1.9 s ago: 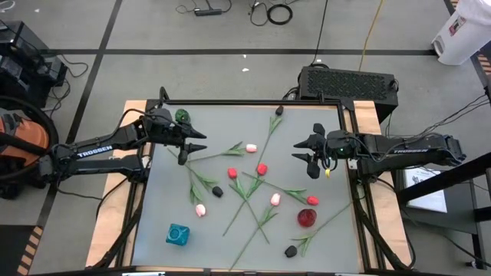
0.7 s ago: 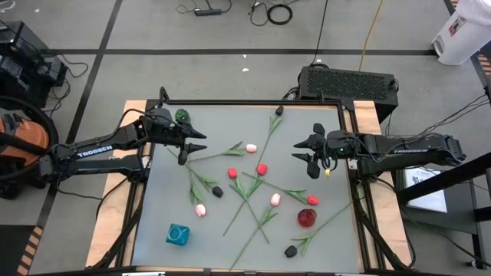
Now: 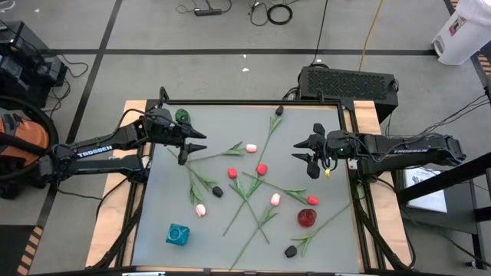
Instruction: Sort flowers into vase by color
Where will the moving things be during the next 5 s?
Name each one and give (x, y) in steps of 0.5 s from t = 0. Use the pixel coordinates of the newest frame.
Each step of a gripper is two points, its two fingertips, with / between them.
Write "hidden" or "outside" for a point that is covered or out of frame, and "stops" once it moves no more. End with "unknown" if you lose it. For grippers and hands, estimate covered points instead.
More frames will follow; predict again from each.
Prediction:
robot's right gripper: (292, 154)/(293, 147) (290, 153)/(292, 145) (288, 153)/(289, 146) (297, 169)/(295, 160) (311, 195)/(306, 187) (325, 222)/(319, 215) (327, 236)/(321, 228) (329, 233)/(325, 225) (328, 225)/(325, 217) (331, 222)/(328, 214) (332, 224)/(328, 217)

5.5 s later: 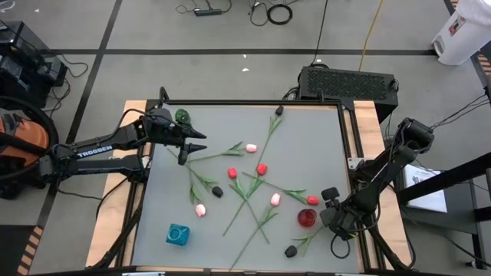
black tulip: (312, 235) (312, 234) (311, 236) (309, 246) (305, 261) (305, 263) (316, 234) (324, 210) (333, 185) (334, 174) (325, 183)
robot's right gripper: (331, 222)/(328, 214) (330, 223)/(328, 219) (331, 224)/(331, 224) (326, 232)/(326, 232) (319, 245)/(319, 245) (308, 247)/(308, 247) (329, 211)/(329, 211) (332, 179)/(332, 179) (329, 183)/(329, 183) (326, 183)/(326, 183) (316, 197)/(316, 197)

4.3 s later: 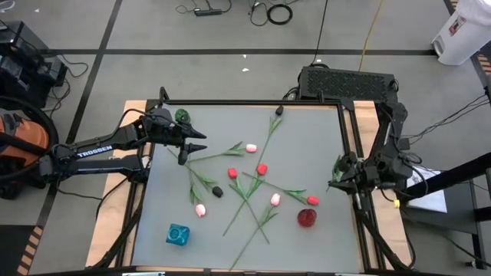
black tulip: (338, 170) (328, 180) (319, 189) (310, 197) (305, 202) (304, 213) (301, 216) (298, 218) stops
robot's right gripper: (328, 183)/(328, 183) (322, 192)/(322, 192) (313, 203)/(313, 203) (307, 207)/(307, 207) (306, 213)/(306, 213) (307, 217)/(307, 215) (308, 218)/(306, 211) (314, 213)/(311, 204) (310, 180)/(311, 172) (306, 164)/(309, 157) (305, 165)/(308, 158)

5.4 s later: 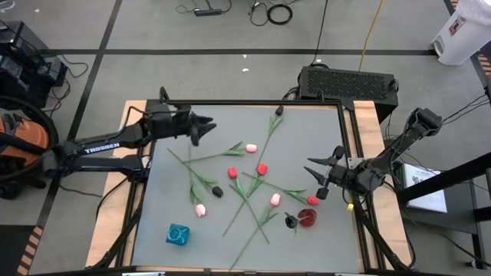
robot's left gripper: (213, 119)/(216, 124) (224, 122)/(228, 127) (223, 123)/(226, 129) (222, 121)/(225, 129) (225, 136)/(225, 144) (209, 146)/(208, 156) (202, 153)/(201, 163) (200, 160)/(199, 170) (199, 164)/(198, 174) stops
robot's right gripper: (304, 166)/(307, 159) (304, 160)/(308, 153) (304, 142)/(308, 136) (299, 140)/(303, 136) (296, 143)/(301, 141) (286, 136)/(291, 136) (275, 127)/(281, 127) (273, 125)/(279, 124) (274, 126)/(280, 126) (269, 130)/(275, 130) (268, 129)/(274, 129)

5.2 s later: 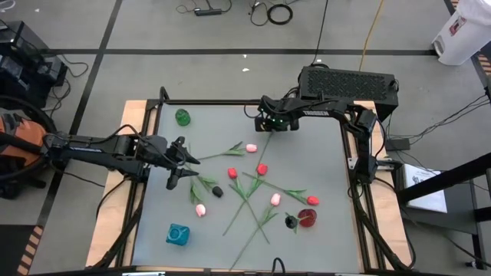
black tulip: (271, 132) (271, 132) (271, 132) (271, 131) (270, 130) (268, 124) (271, 113) (295, 114) (315, 123) (317, 132) (314, 140)
robot's left gripper: (199, 164)/(198, 174) (199, 164)/(198, 174) (199, 164)/(198, 174) (199, 164)/(198, 174) (199, 164)/(198, 174) (199, 164)/(198, 174) (199, 163)/(198, 173) (199, 161)/(199, 171) (199, 159)/(199, 169) (199, 153)/(200, 163) (198, 150)/(200, 160)
robot's right gripper: (269, 130)/(275, 130) (268, 132)/(274, 132) (268, 135)/(274, 134) (270, 135)/(272, 134) (271, 134)/(271, 134) (268, 127)/(268, 127) (272, 119)/(272, 119) (298, 121)/(298, 121) (320, 132)/(320, 132) (321, 136)/(321, 136) (310, 149)/(310, 149)

